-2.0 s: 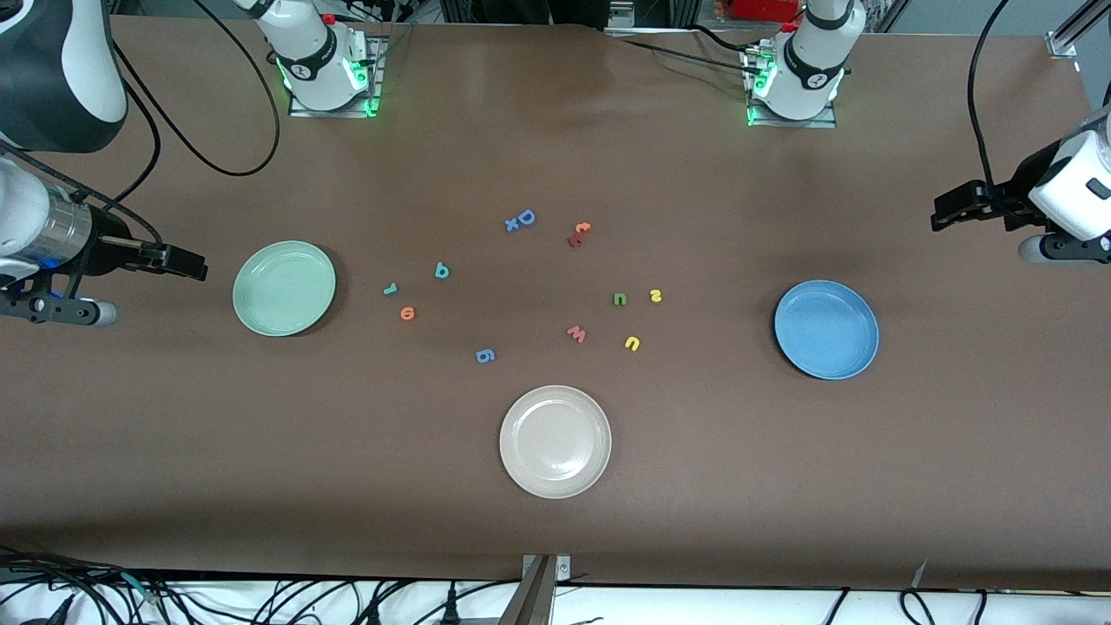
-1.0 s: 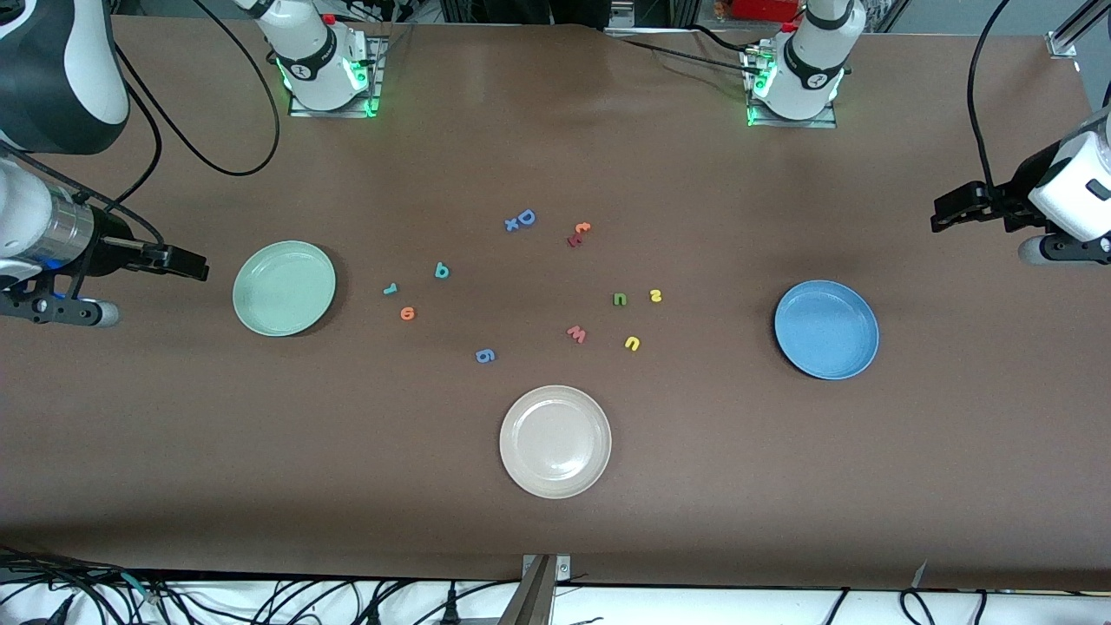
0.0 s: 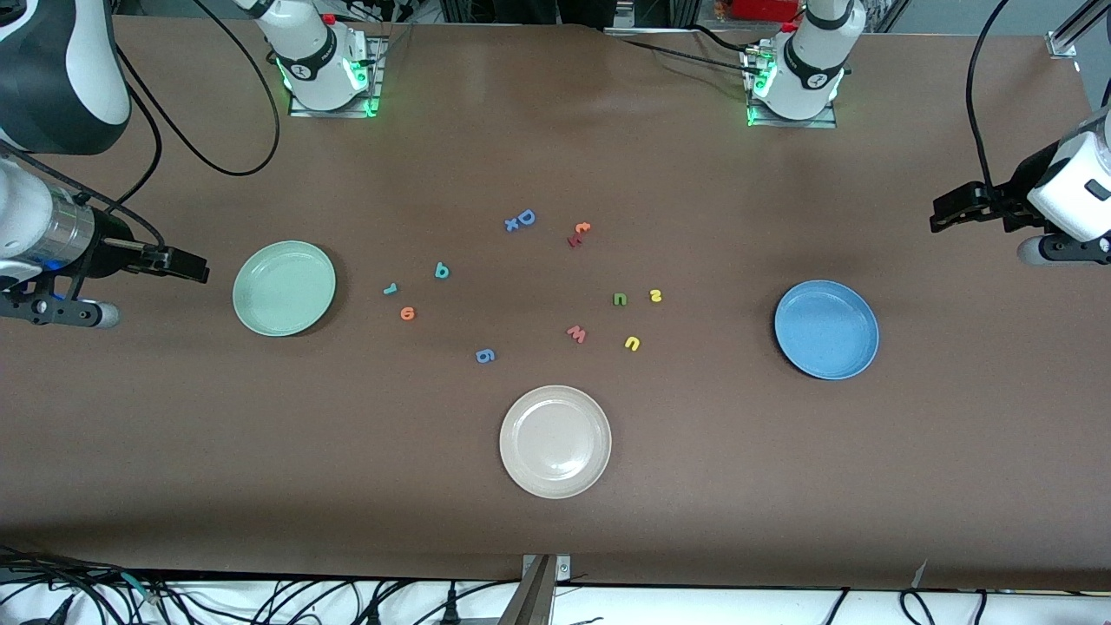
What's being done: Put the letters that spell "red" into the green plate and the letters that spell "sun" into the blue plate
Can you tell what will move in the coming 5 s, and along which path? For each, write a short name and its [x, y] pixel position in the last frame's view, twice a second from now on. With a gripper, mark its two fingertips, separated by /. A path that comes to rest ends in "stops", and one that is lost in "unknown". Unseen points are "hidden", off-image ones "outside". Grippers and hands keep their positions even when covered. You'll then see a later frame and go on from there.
robot's right gripper: [142, 267]/[204, 276] [142, 269]/[204, 278] [144, 271]/[205, 279] [145, 274]/[206, 282] [146, 276]/[207, 284] [152, 280]/[212, 288] [240, 297]/[294, 311] [313, 292]/[360, 309] [355, 287]/[397, 302] [370, 279]/[409, 292] [376, 279]/[407, 290]

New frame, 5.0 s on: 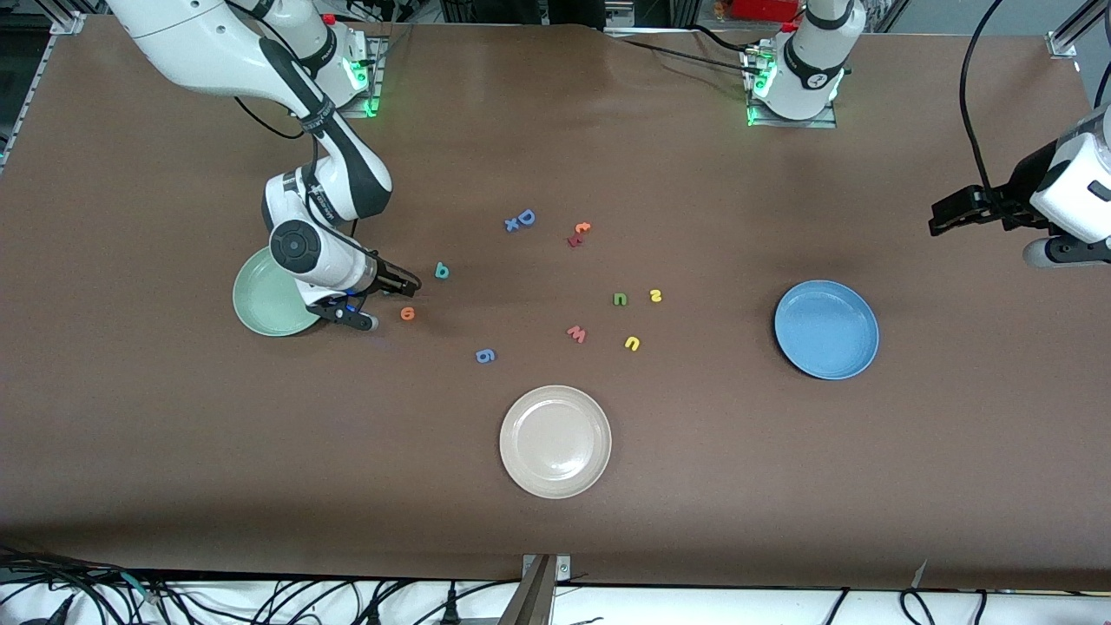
robot's left gripper: [932, 228]/[1000, 224] [934, 230]/[1001, 223] [925, 232]/[993, 224] [925, 232]/[992, 223] [906, 241]/[971, 233] [783, 296]/[839, 293] [703, 297]/[754, 294] [667, 295]/[715, 293] [645, 290]/[690, 287] stops
robot's right gripper: [376, 279]/[407, 289] [378, 281]/[407, 291] [381, 284]/[403, 292] [387, 288]/[395, 291] [387, 288]/[395, 291] [363, 285]/[371, 288] [287, 289]/[296, 291] [241, 278]/[249, 279] [249, 278]/[257, 279] [242, 286]/[278, 290] [275, 299]/[315, 307]

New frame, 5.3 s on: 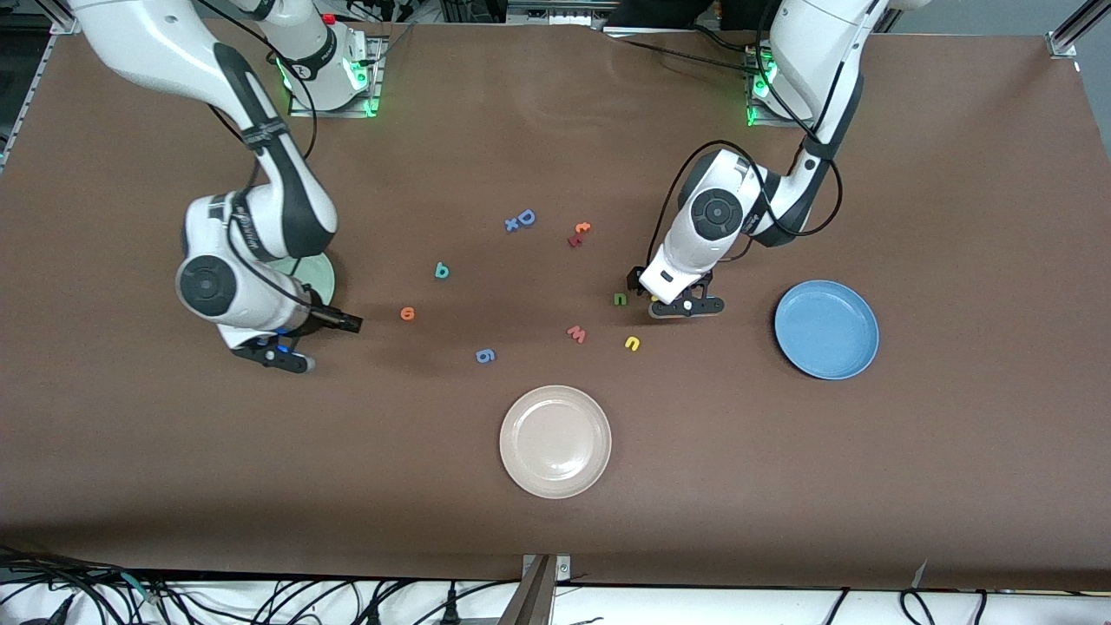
orange letter e: [408, 312] hidden hidden hidden hidden hidden hidden hidden [293, 292] hidden hidden
robot's left gripper: [639, 290]/[681, 288] [640, 292]/[677, 290] [638, 297]/[670, 295] [642, 299]/[665, 297] [644, 299]/[663, 297] [647, 299]/[661, 297] [648, 298]/[659, 297] [695, 306]/[706, 305] [786, 322]/[797, 323] [810, 322]/[829, 324] [796, 319]/[844, 324]
robot's right gripper: [311, 311]/[355, 324] [380, 310]/[422, 323] [389, 313]/[428, 324] [394, 312]/[426, 322] [404, 317]/[419, 321] [398, 314]/[413, 319] [355, 308]/[371, 313] [281, 306]/[298, 308] [269, 295]/[286, 297] [273, 292]/[293, 294] [275, 282]/[319, 289]

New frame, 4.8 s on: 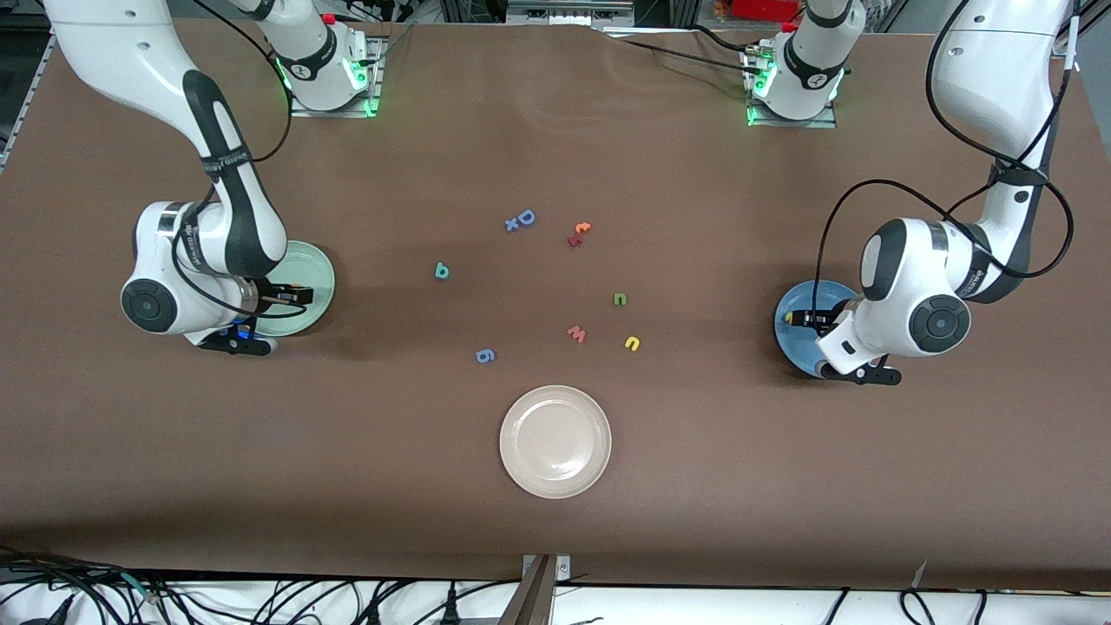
robot's left gripper: [801, 320]/[841, 323] [779, 321]/[827, 325] [700, 324]/[749, 326] [645, 348]/[691, 354] [616, 344]/[661, 353] [610, 341]/[654, 350] [611, 340]/[651, 349] [615, 341]/[647, 348] [620, 344]/[644, 348] [626, 346]/[640, 348] [632, 342]/[645, 344]
robot's right gripper: [268, 287]/[306, 292] [323, 271]/[366, 283] [396, 264]/[436, 282] [406, 258]/[443, 276] [423, 256]/[458, 275] [431, 261]/[457, 274] [435, 263]/[455, 273] [435, 264]/[455, 274] stops

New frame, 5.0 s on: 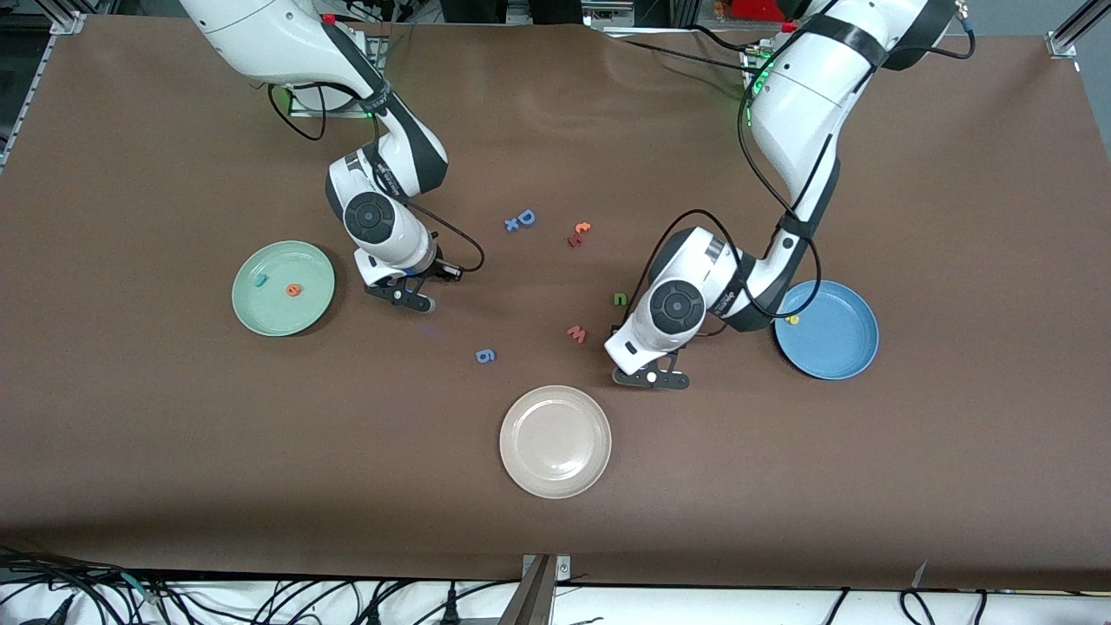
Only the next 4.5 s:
robot's left gripper: [635, 342]/[648, 343] [720, 319]/[733, 321] [796, 308]/[809, 313] [805, 309]/[831, 321] [758, 310]/[800, 329] [666, 310]/[711, 323] [614, 303]/[658, 311] [607, 298]/[651, 303] [598, 292]/[641, 296] [601, 296]/[641, 299]
robot's right gripper: [436, 272]/[448, 276] [389, 269]/[401, 273] [305, 277]/[319, 280] [296, 280]/[309, 282] [265, 279]/[309, 286] [208, 272]/[262, 282] [147, 254]/[206, 266] [125, 235]/[187, 245] [120, 237]/[181, 247] [112, 245]/[174, 253]

